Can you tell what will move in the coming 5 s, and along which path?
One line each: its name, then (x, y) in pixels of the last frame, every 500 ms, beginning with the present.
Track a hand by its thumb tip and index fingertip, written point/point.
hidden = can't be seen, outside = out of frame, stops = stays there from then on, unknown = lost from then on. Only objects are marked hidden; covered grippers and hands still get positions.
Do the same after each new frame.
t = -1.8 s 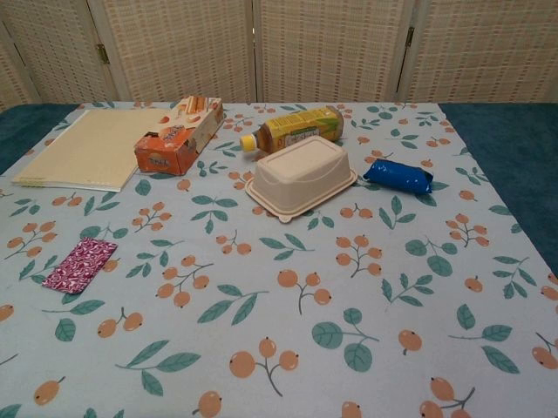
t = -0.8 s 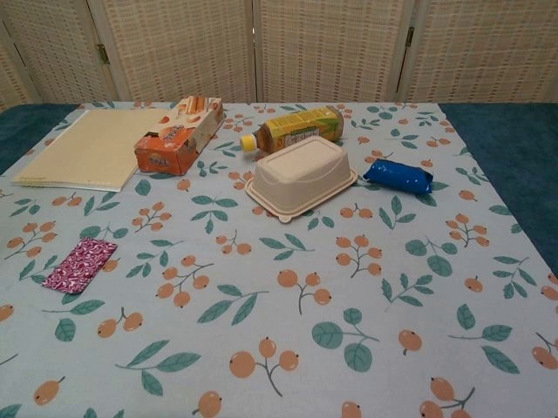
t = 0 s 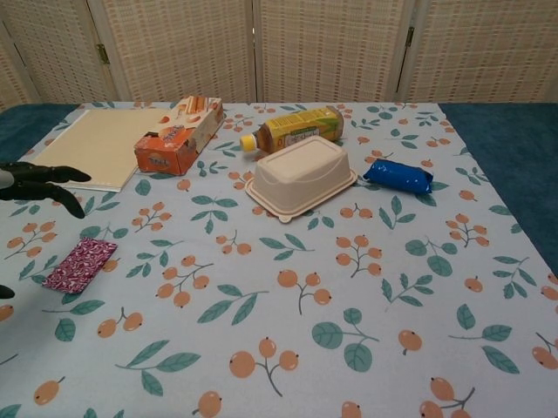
magenta patterned playing card: (80, 265) (80, 265) (80, 265) (79, 265) (72, 263) (64, 259) (60, 258) (54, 258) (35, 257) (21, 257) (11, 255)
magenta patterned playing card: hidden hidden hidden hidden (76, 264) (71, 263) (69, 262) (65, 262) (53, 261) (46, 260) (42, 260)
left robot hand: (12, 294)/(82, 216) (87, 292)/(114, 241) (85, 294)/(102, 250) (82, 301)/(97, 258) (74, 304)/(87, 264) (54, 286)/(65, 248) (67, 292)/(77, 251) (77, 302)/(87, 261) (57, 298)/(65, 261) (42, 295)/(49, 260) (29, 292)/(34, 258)

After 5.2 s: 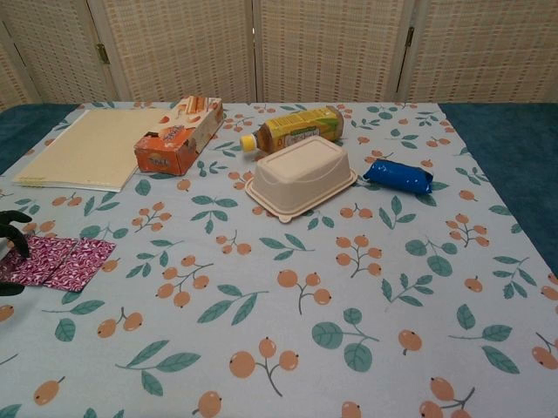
left robot hand: (22, 289)/(26, 256) (28, 288)/(33, 252) (34, 295)/(38, 261) (13, 293)/(16, 260) (17, 288)/(21, 252) (11, 291)/(57, 226) (44, 289)/(88, 227) (49, 293)/(92, 234) (52, 295)/(94, 237) (58, 293)/(99, 239) (61, 294)/(98, 240)

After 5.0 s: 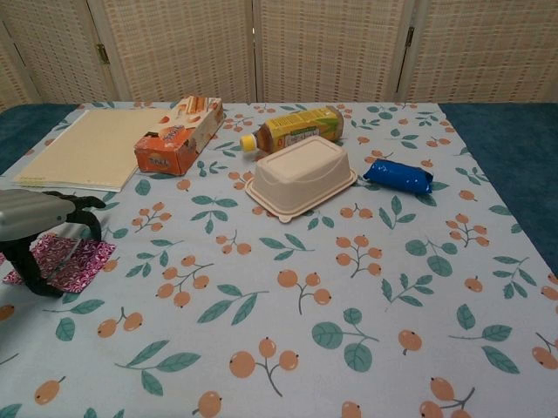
magenta patterned playing card: (81, 266) (53, 254) (5, 236) (0, 243) (0, 247) stops
left robot hand: (61, 294)/(98, 240) (36, 280)/(65, 230) (0, 262)/(10, 213) (0, 274)/(0, 226) outside outside (5, 286)/(26, 220) (18, 292)/(62, 228) (21, 293)/(66, 232) (23, 290)/(65, 235) (25, 287)/(61, 236)

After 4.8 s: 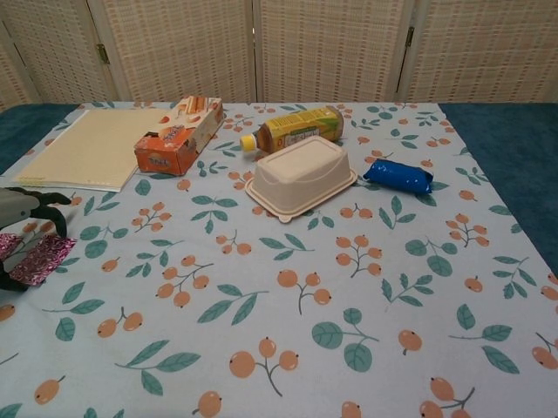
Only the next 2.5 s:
magenta patterned playing card: (42, 259) (40, 259) (16, 247) (1, 243) (0, 247) (0, 249)
left robot hand: (25, 288)/(63, 237) (24, 286)/(59, 235) (9, 276)/(24, 226) (0, 270)/(3, 220) outside (0, 283)/(2, 226)

